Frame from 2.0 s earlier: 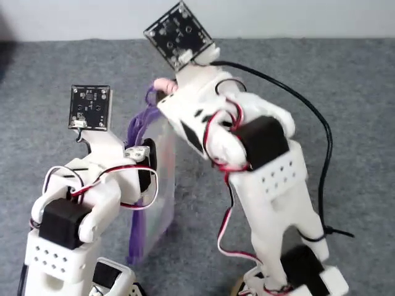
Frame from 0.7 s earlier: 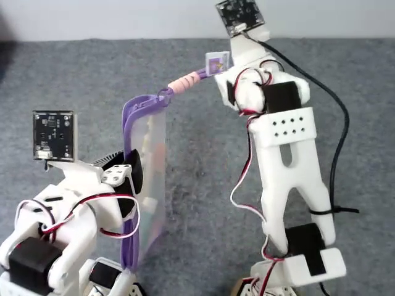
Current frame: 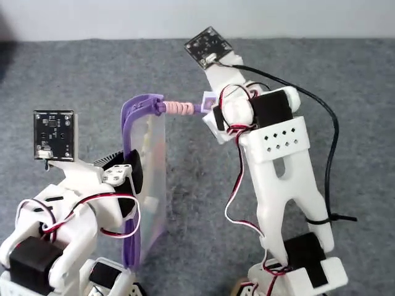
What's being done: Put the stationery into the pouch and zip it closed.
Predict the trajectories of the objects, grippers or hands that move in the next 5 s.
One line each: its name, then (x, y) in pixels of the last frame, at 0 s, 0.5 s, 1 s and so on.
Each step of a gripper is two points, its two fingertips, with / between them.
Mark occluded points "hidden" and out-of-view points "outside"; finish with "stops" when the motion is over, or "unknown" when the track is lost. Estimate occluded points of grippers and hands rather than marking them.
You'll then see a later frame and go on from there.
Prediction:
purple-trimmed mesh zipper pouch: (145, 177) (145, 177) (142, 176) (140, 174) (137, 174) (135, 175) (133, 176) (134, 176) (142, 176) (146, 184) (143, 195)
left gripper: (127, 150)/(136, 149) (127, 150)/(136, 149) (125, 150)/(135, 149) (124, 149)/(133, 149) (123, 150)/(132, 149) (123, 151)/(132, 150) (123, 152)/(132, 151) (124, 152)/(132, 151) (125, 151)/(142, 151) (123, 146)/(167, 149) (127, 143)/(149, 146)
right gripper: (214, 112)/(220, 107) (176, 147)/(185, 139) (167, 140)/(180, 127) (158, 133)/(176, 115) (151, 131)/(171, 105) (144, 131)/(165, 97) (139, 131)/(159, 91) (138, 130)/(153, 100) (148, 130)/(155, 122) (162, 139)/(168, 132) (157, 156)/(162, 148)

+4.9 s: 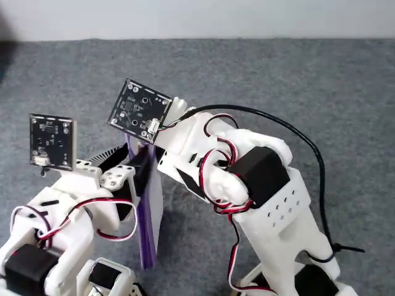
purple-trimmed mesh zipper pouch: (145, 191) (137, 212) (129, 233) (120, 254) (120, 250) (120, 245) (121, 240) (126, 233) (130, 226) (139, 211) (151, 191)
left gripper: (127, 142)/(149, 145) (124, 146)/(152, 149) (121, 149)/(155, 154) (118, 153)/(158, 158) (104, 151)/(143, 151) (89, 148)/(129, 144) (75, 146)/(116, 137) (64, 146)/(111, 132) (53, 146)/(106, 128) (60, 152)/(119, 141) (80, 164)/(144, 166)
right gripper: (155, 155)/(160, 147) (164, 158)/(170, 150) (173, 162)/(179, 154) (181, 166)/(188, 157) (160, 196)/(168, 185) (138, 226)/(149, 214) (122, 248)/(133, 236) (128, 242)/(136, 231) (133, 235)/(139, 226) (143, 215)/(148, 207) (155, 186)/(161, 178)

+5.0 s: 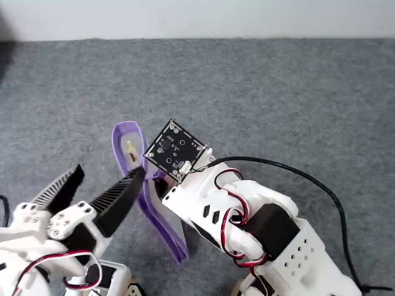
purple-trimmed mesh zipper pouch: (151, 191) (152, 184) (153, 178) (151, 176) (148, 178) (149, 177) (150, 175) (149, 175) (148, 176) (174, 218) (193, 250)
left gripper: (80, 164)/(144, 166) (99, 171)/(148, 173) (119, 178)/(151, 180) (123, 167)/(145, 171) (122, 165)/(137, 166) (123, 163)/(134, 163) (124, 162)/(135, 162) (124, 164)/(135, 163) (123, 166)/(135, 167) (112, 165)/(148, 165) (98, 169)/(151, 164)
right gripper: (155, 186)/(161, 178) (159, 181)/(165, 173) (164, 175)/(170, 168) (163, 182)/(169, 174) (161, 184)/(168, 177) (166, 166)/(178, 140) (180, 136)/(201, 101) (205, 116)/(229, 88) (234, 104)/(258, 84) (281, 114)/(308, 100) (315, 128)/(341, 120)

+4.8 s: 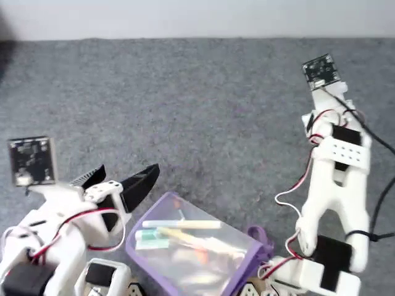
left gripper: (104, 164)/(158, 163) (90, 176)/(140, 164) (109, 187)/(147, 177) (137, 197)/(160, 192) (157, 203)/(168, 202) (142, 190)/(153, 187) (134, 190)/(144, 189) (126, 195)/(136, 194) (119, 200)/(128, 200) stops
right gripper: (312, 123)/(341, 113) (318, 136)/(341, 131) (333, 155)/(353, 153) (350, 176)/(367, 176) (354, 197)/(367, 197) (301, 217)/(311, 216) (286, 220)/(296, 219) (280, 219)/(290, 218) (275, 217)/(284, 217) stops

